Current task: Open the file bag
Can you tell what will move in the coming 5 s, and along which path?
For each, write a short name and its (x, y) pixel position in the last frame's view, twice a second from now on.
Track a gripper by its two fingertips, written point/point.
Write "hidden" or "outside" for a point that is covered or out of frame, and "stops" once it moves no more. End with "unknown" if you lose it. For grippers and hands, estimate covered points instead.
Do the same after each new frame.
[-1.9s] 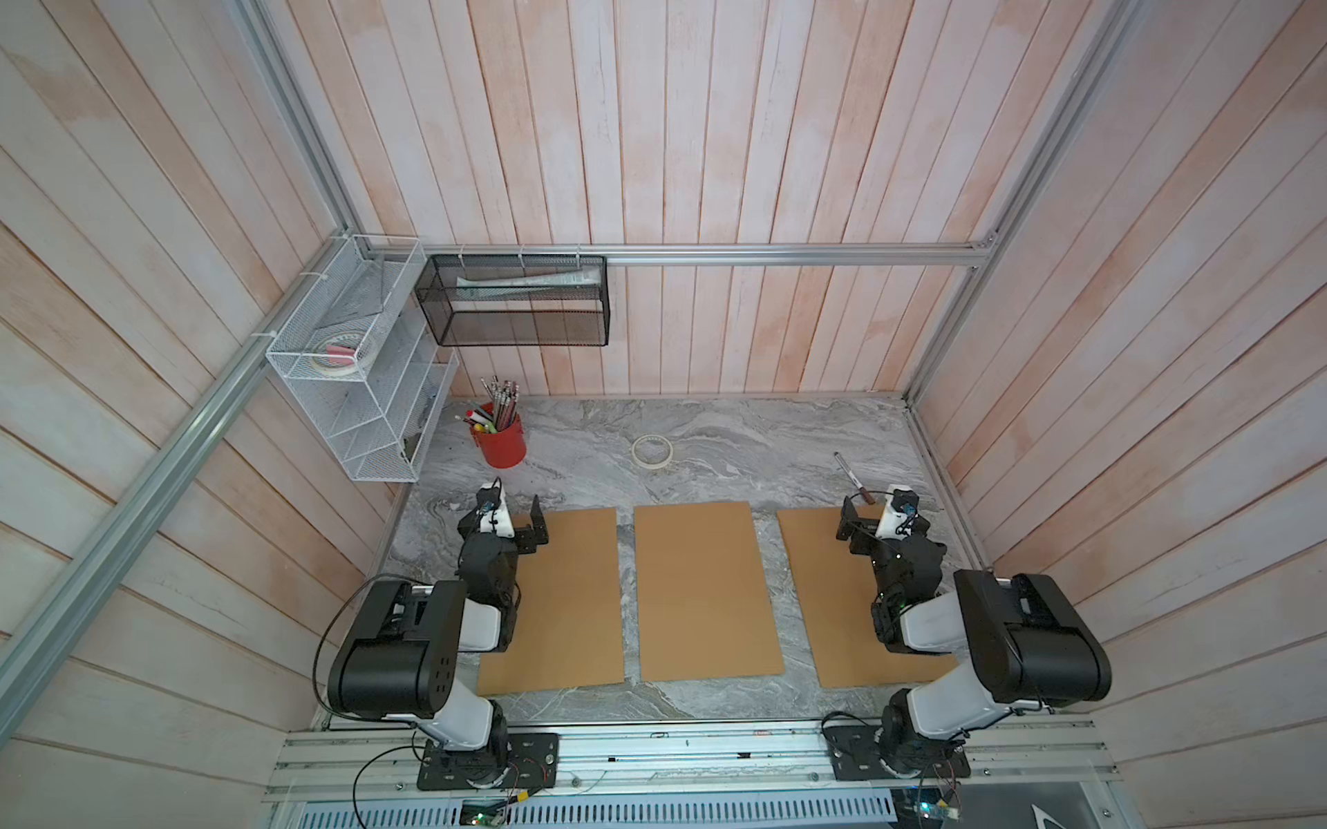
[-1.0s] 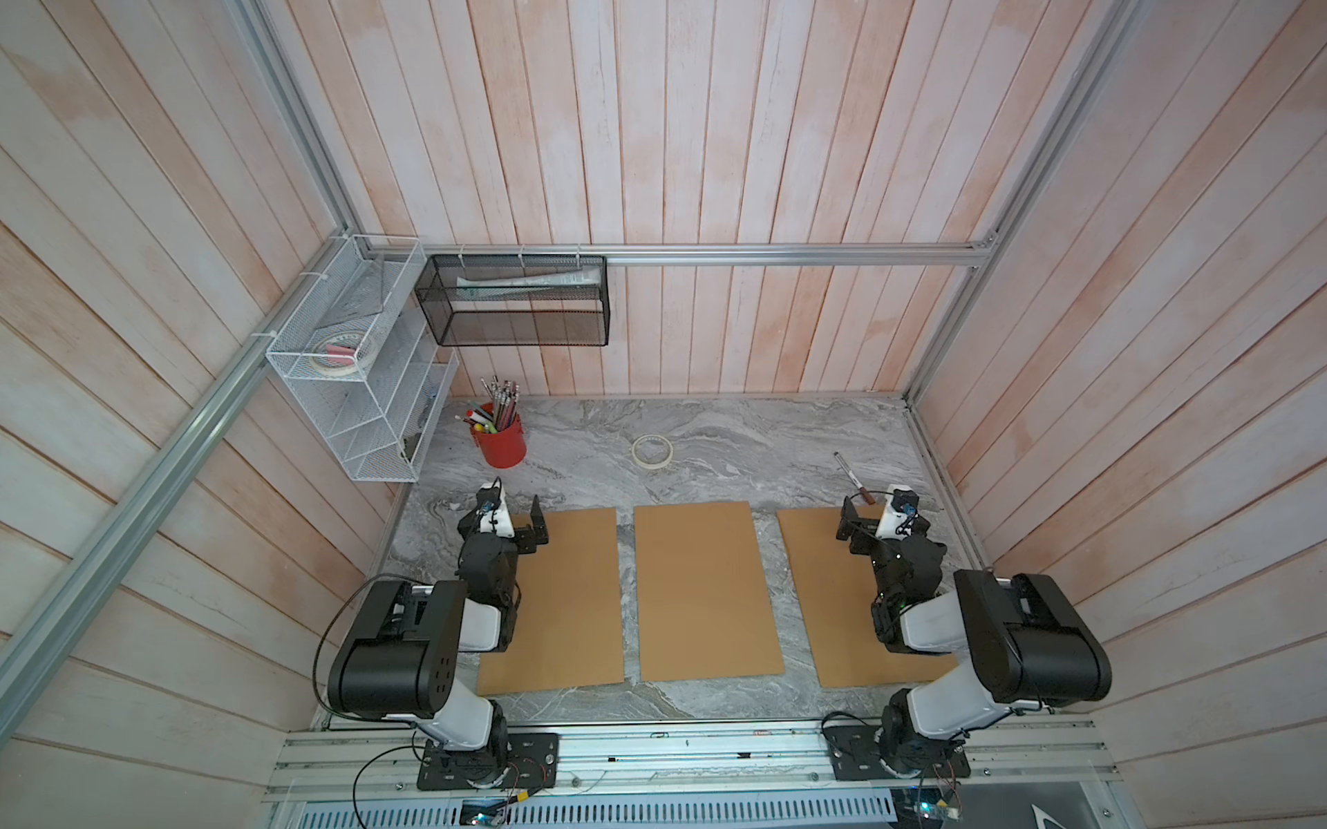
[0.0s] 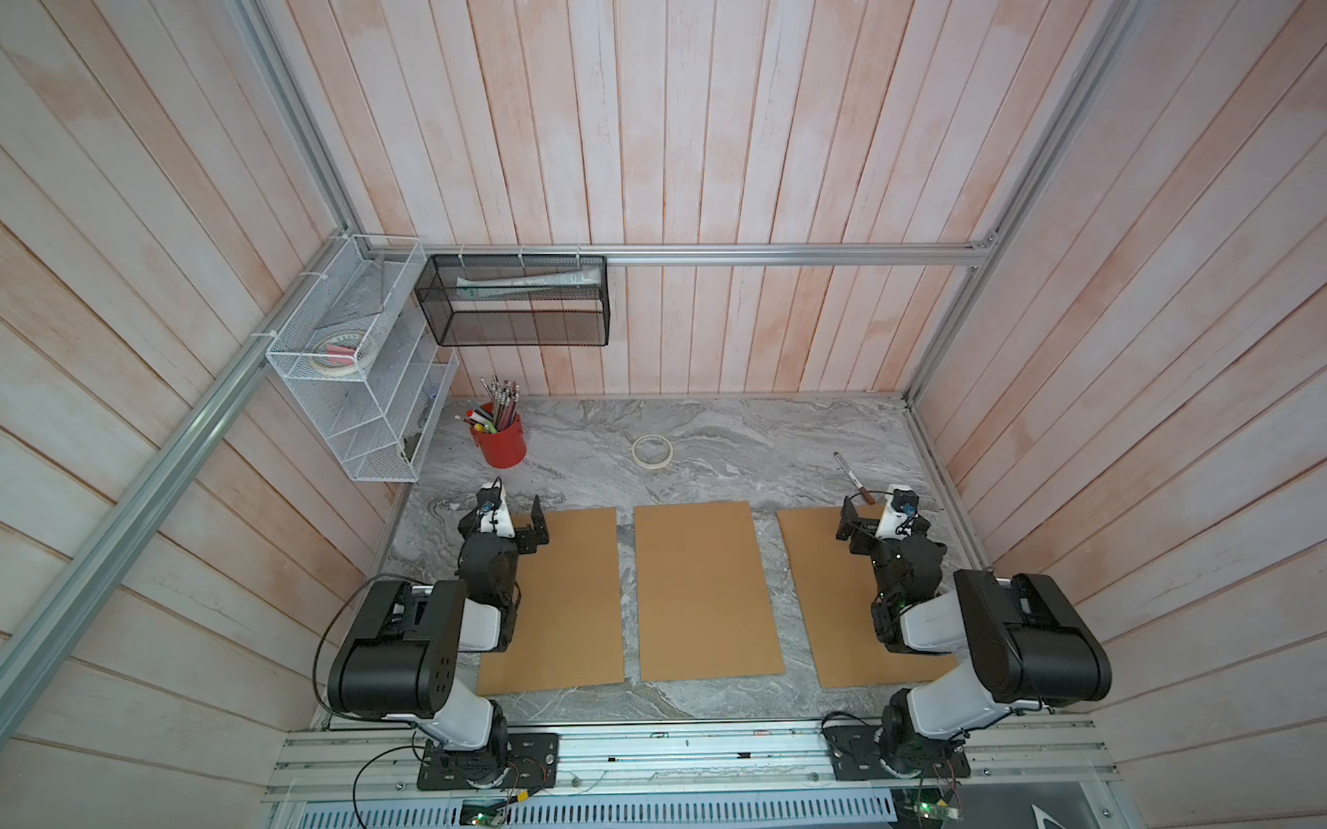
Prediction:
robot's left gripper: (486, 503)/(537, 499) (467, 497)/(520, 487) (469, 485)/(518, 467) (499, 515)/(543, 493) (510, 538)/(553, 513) (520, 555)/(552, 535) (529, 566)/(548, 554) (535, 577)/(544, 570) stops
robot's right gripper: (848, 499)/(898, 504) (881, 453)/(930, 473) (837, 465)/(882, 481) (739, 470)/(778, 475) (655, 498)/(685, 499) (617, 514)/(642, 516) (603, 526)/(627, 529) (602, 537)/(627, 540) (603, 547)/(627, 551) (596, 550)/(619, 555) (591, 545)/(611, 550)

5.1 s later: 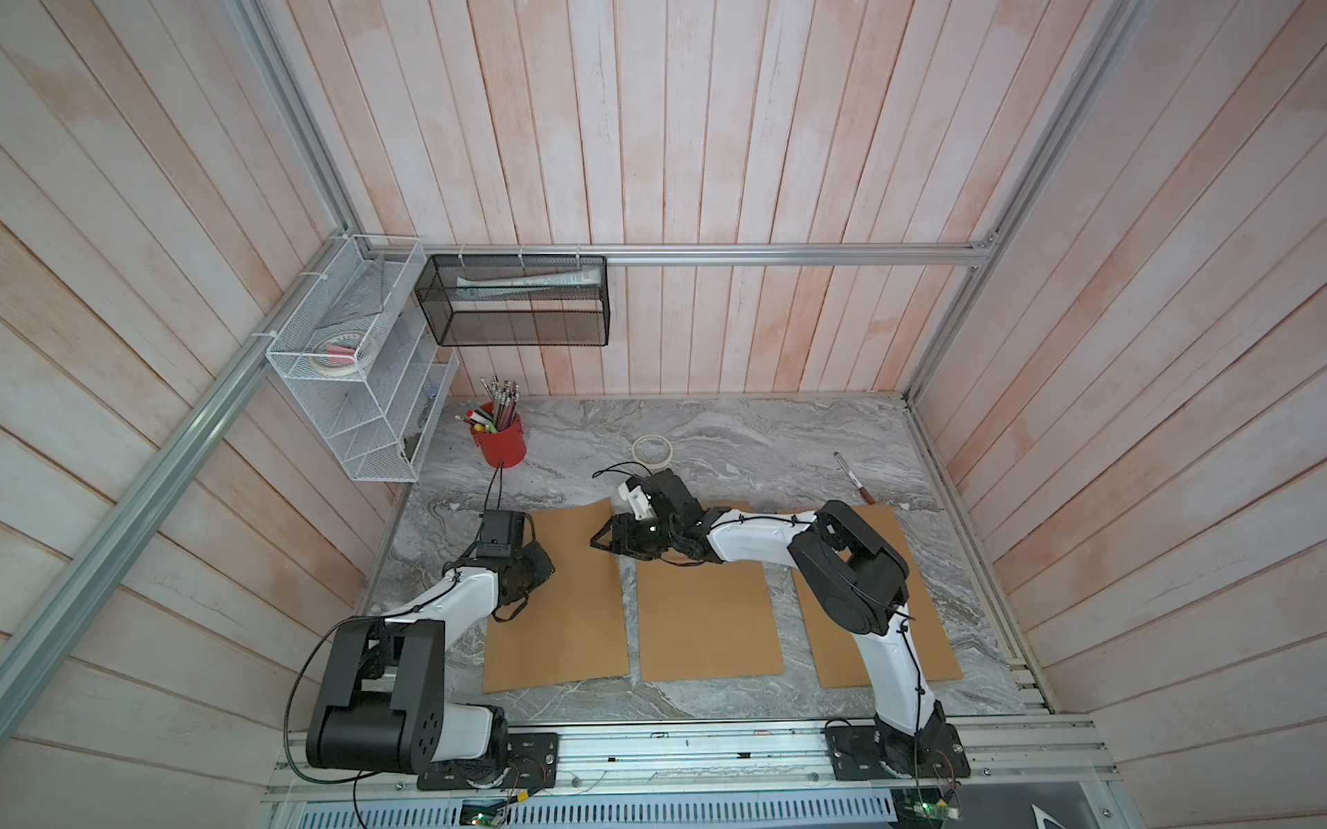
brown paper file bag: (558, 591) (556, 591) (554, 591) (557, 584) (561, 562) (566, 551) (568, 544) (568, 538) (566, 531) (574, 528) (574, 520)
robot's left gripper: (537, 574)/(544, 570) (538, 574)/(545, 569) (535, 574)/(552, 561) (528, 555)/(558, 534) (552, 491)/(590, 471) (565, 457)/(606, 441) (572, 438)/(608, 426) (573, 429)/(607, 419) (580, 426)/(602, 420) (583, 418)/(592, 415) (585, 411)/(586, 410)
robot's right gripper: (590, 544)/(609, 549) (600, 552)/(614, 556) (611, 556)/(611, 557) (609, 551)/(610, 551) (604, 506)/(604, 506) (612, 502)/(613, 502) (609, 490)/(609, 490) (607, 483)/(607, 483) (601, 478)/(602, 478) (597, 471)/(598, 471) (582, 465)/(592, 461)

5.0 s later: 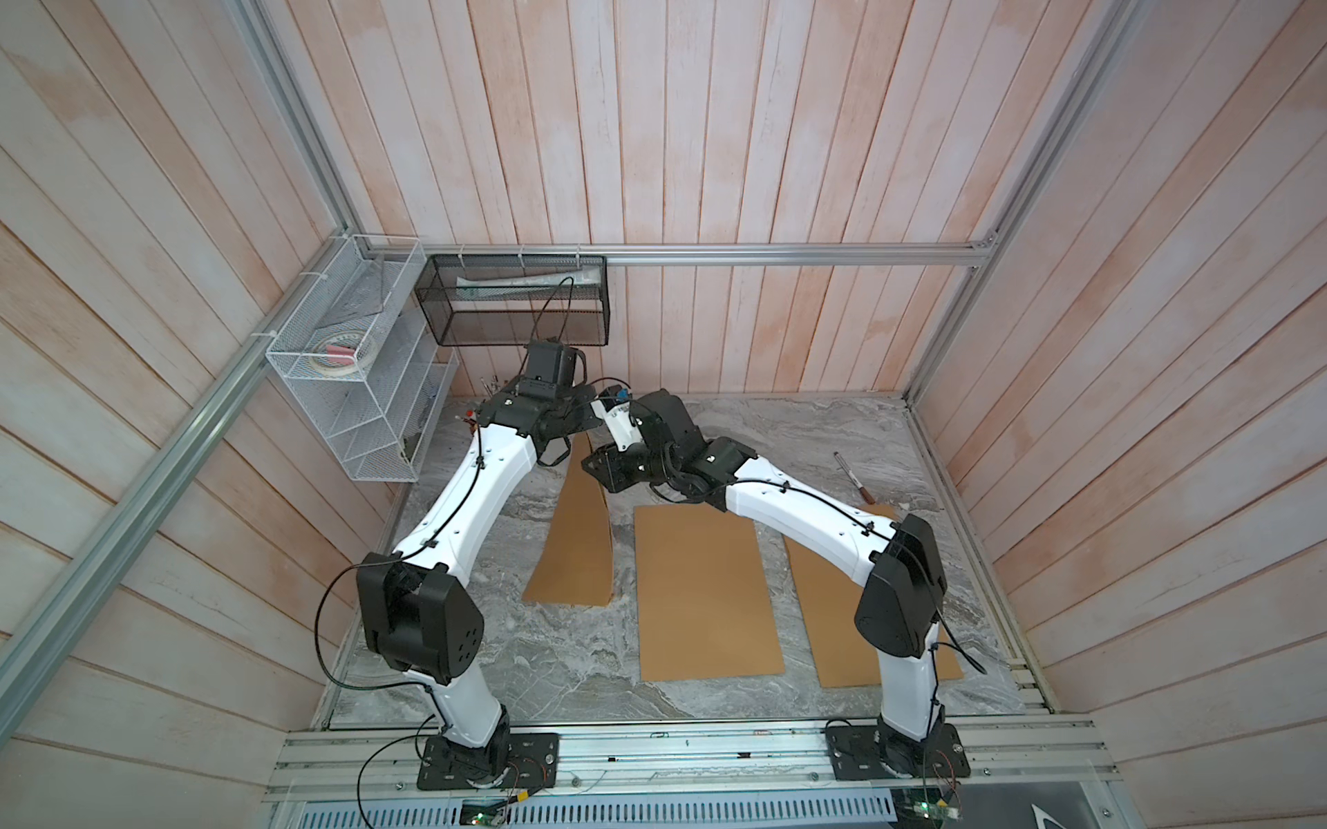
brown paper file bag: (574, 520) (592, 499) (610, 479) (624, 466) (647, 467) (662, 480) (671, 483) (677, 482) (681, 474) (684, 467) (685, 463)
robot's left gripper: (585, 410)/(586, 410) (580, 383)/(581, 383) (588, 373)/(589, 373) (587, 397)/(588, 398) (606, 410)/(606, 410) (615, 420)/(615, 421) (618, 415)/(618, 416) (617, 409)/(617, 410) (611, 406)/(623, 421) (614, 420)/(627, 437) (616, 418)/(628, 435)
robot's right gripper: (582, 465)/(592, 461) (588, 471)/(603, 464) (658, 456)/(674, 453) (704, 435)/(718, 431) (714, 425)/(726, 417) (721, 427)/(729, 416) (719, 437)/(722, 425) (724, 436)/(724, 436) (728, 435)/(728, 435) (737, 424)/(737, 424) (737, 422)/(738, 422)

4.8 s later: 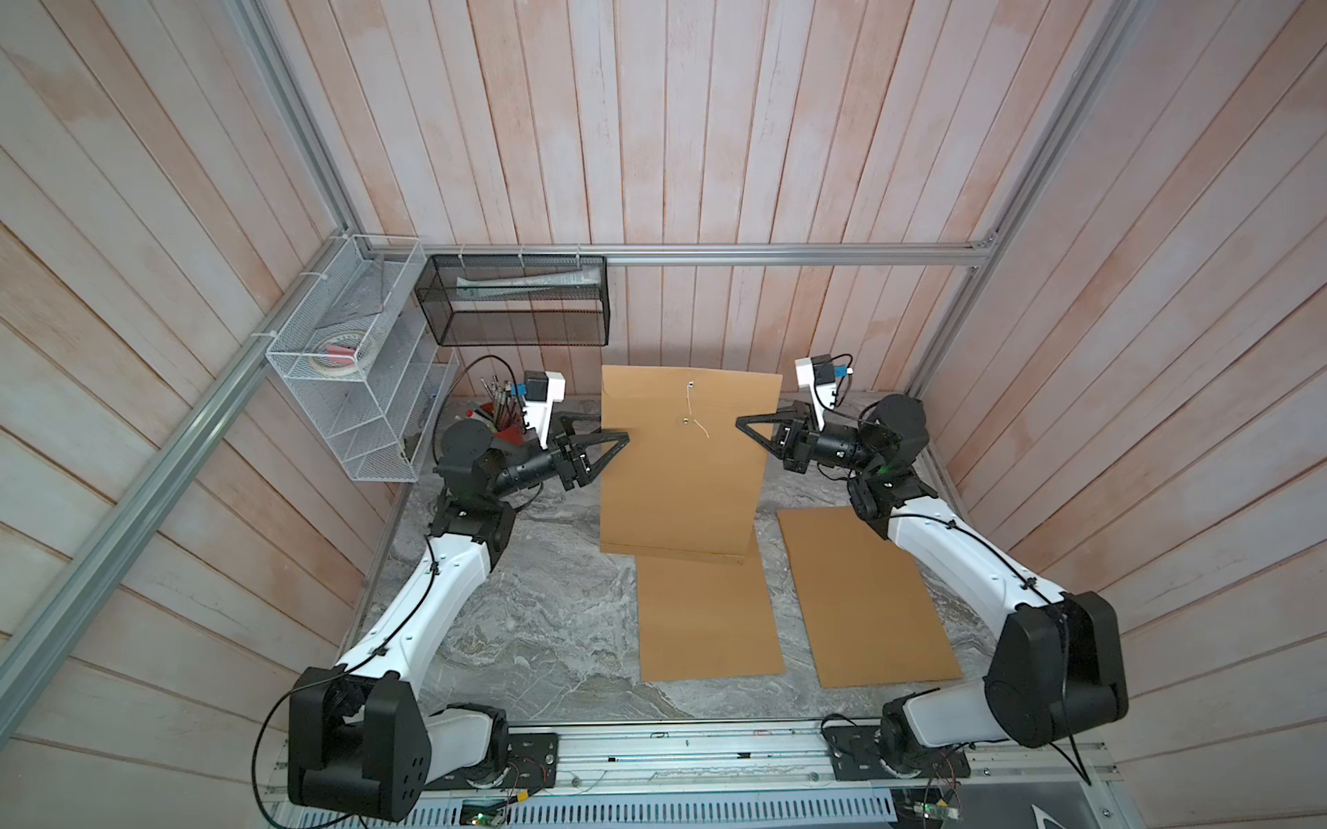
brown paper file bag: (686, 462) (684, 465) (678, 472) (672, 468) (653, 456) stops
robot's left gripper: (615, 420)/(627, 437) (620, 414)/(629, 427) (624, 419)/(625, 420) (621, 416)/(621, 416) (614, 409)/(614, 410) (623, 419)/(624, 419) stops
robot's right gripper: (738, 421)/(738, 421) (735, 425)/(735, 424) (729, 429)/(729, 429) (733, 426)/(735, 420) (732, 426)/(741, 420) (683, 429)/(692, 422) (681, 433)/(692, 424) (676, 432)/(686, 424) (673, 433)/(682, 425) stops

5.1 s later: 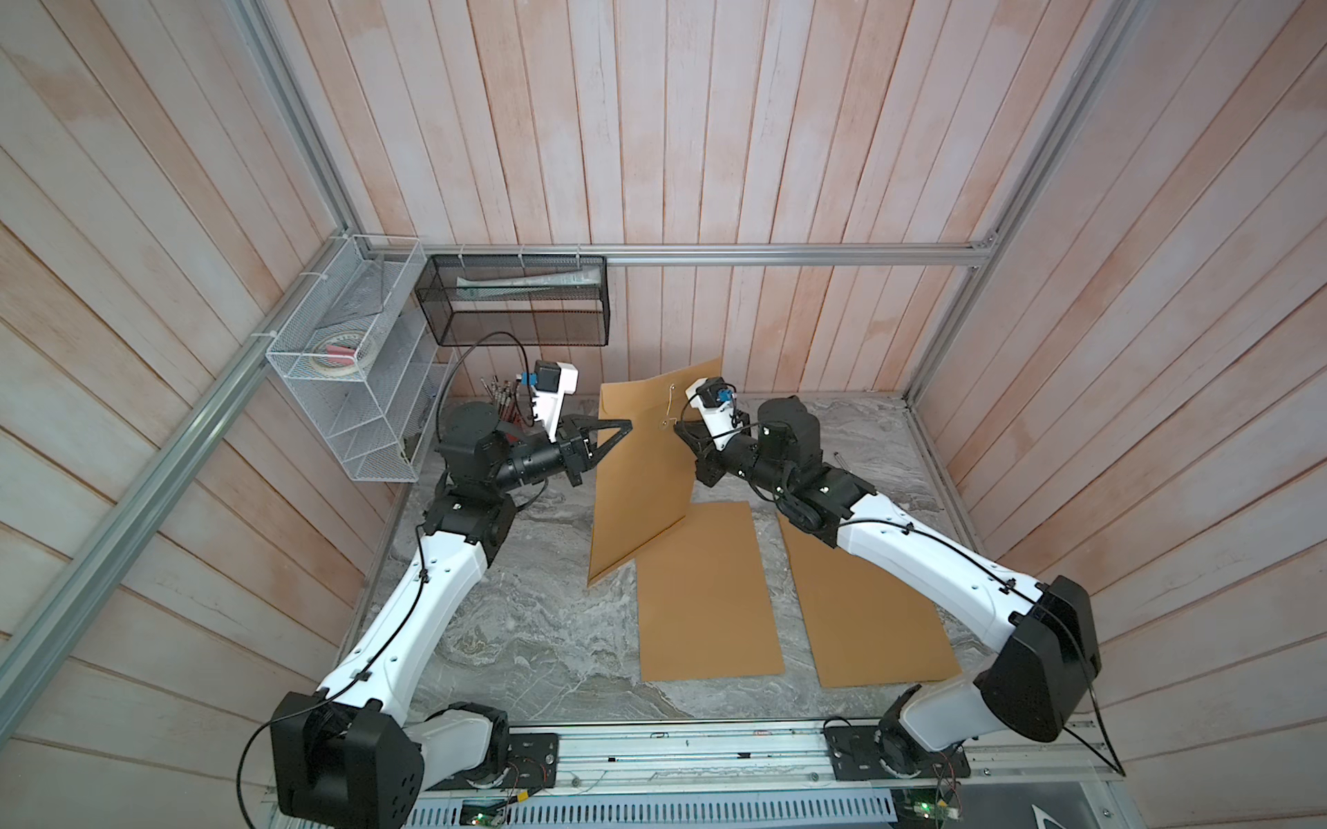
brown paper file bag: (651, 464) (656, 474) stops
robot's right gripper: (675, 428)/(675, 427) (679, 422)/(679, 422) (672, 426)/(672, 426) (665, 424)/(666, 424) (664, 418)/(664, 418) (692, 417)/(704, 406) (679, 435)/(691, 424) (677, 437)/(688, 426) (673, 432)/(683, 422) (670, 429)/(677, 423) (671, 425)/(672, 425)

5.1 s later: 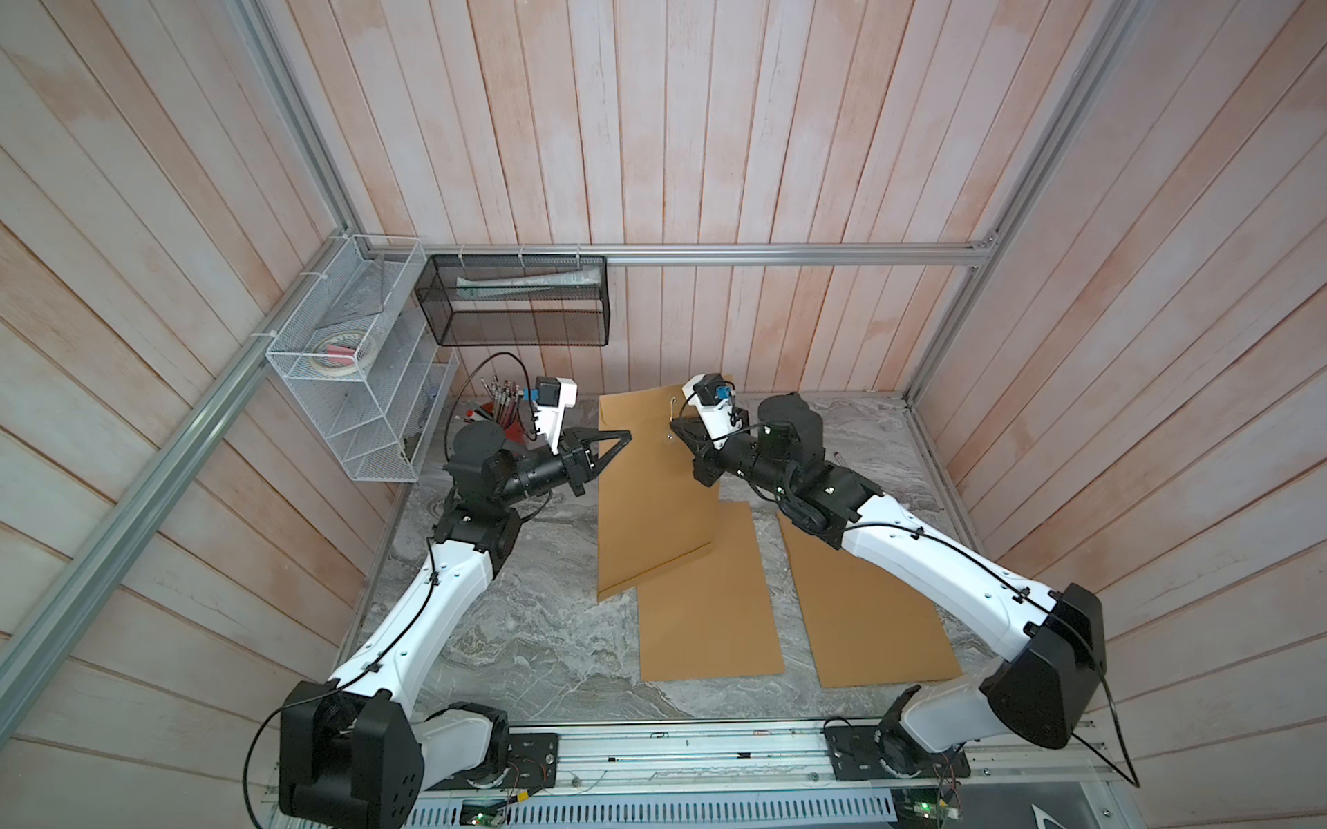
robot's left gripper: (629, 436)/(630, 436) (629, 436)/(630, 436) (629, 433)/(629, 433) (628, 430)/(628, 430) (625, 430)/(626, 430) (624, 430)/(625, 430) (626, 435)/(626, 435) (625, 431)/(626, 432) (613, 417)/(614, 417) (609, 416)/(609, 416) (612, 427)/(612, 427)
robot's right gripper: (671, 425)/(672, 425) (670, 425)/(671, 424) (669, 421)/(669, 420) (668, 420)/(668, 419) (673, 424)/(673, 424) (681, 421)/(681, 420) (667, 416)/(668, 416) (651, 423)/(651, 423) (648, 450)/(648, 449) (669, 446)/(669, 445) (693, 423)/(693, 422)

